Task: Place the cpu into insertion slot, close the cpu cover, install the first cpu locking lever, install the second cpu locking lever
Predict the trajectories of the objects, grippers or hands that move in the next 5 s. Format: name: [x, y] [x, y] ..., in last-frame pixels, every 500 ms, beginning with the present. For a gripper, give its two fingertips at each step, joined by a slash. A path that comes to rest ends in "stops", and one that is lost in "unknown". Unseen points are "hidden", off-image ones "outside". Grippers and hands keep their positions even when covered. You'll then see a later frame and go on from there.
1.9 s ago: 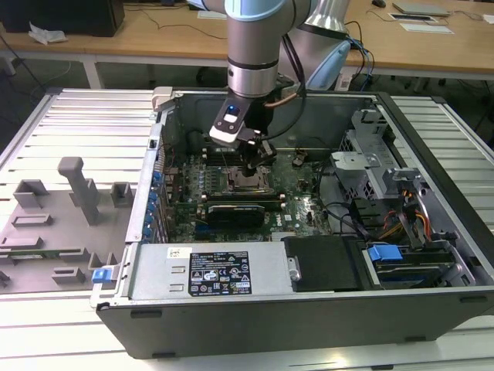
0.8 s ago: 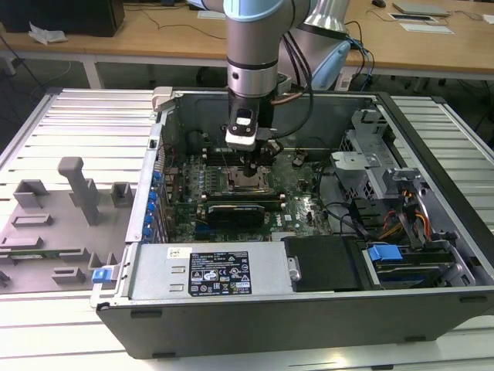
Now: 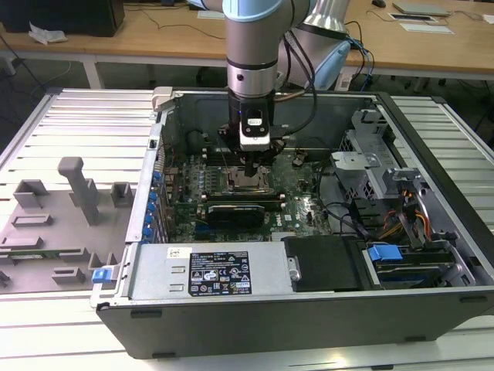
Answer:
gripper: [251, 174]/[251, 174] [252, 174]/[252, 174] [252, 173]/[252, 173] [252, 173]/[252, 173] [248, 173]/[248, 173] [248, 173]/[248, 173] [248, 175]/[247, 175] [241, 177]/[241, 177] [236, 179]/[236, 179] stops

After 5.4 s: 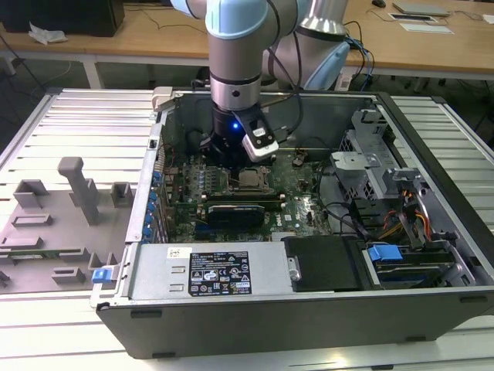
gripper: [235, 180]/[235, 180] [235, 177]/[235, 177] [247, 177]/[247, 177] [249, 172]/[248, 172] [249, 166]/[249, 166] [249, 166]/[249, 166] [249, 166]/[249, 166] stops

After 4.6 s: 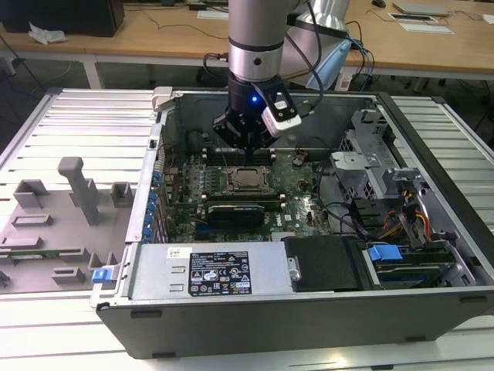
gripper: [249, 163]/[248, 163] [245, 163]/[245, 163] [236, 163]/[236, 163] [228, 163]/[227, 163] [225, 163]/[224, 163] [224, 162]/[224, 162] [219, 162]/[218, 162] [217, 156]/[216, 156] [213, 152]/[213, 152] [212, 146]/[211, 146] [215, 145]/[215, 145]

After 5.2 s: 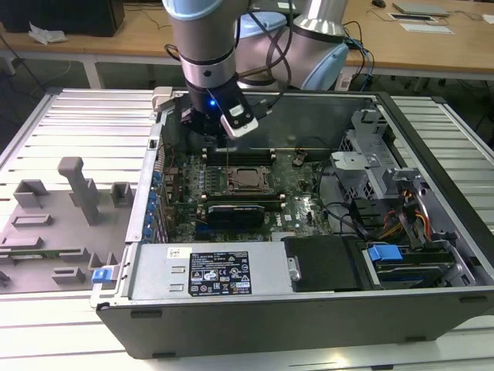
metal CPU locking lever: [228, 154] [238, 158] [244, 160] stops
gripper: [221, 145]/[220, 145] [231, 144]/[231, 144] [237, 143]/[236, 143] [239, 147]/[238, 147] [241, 150]/[241, 150] [246, 153]/[245, 153] [246, 155]/[245, 155] [251, 155]/[250, 155] stops

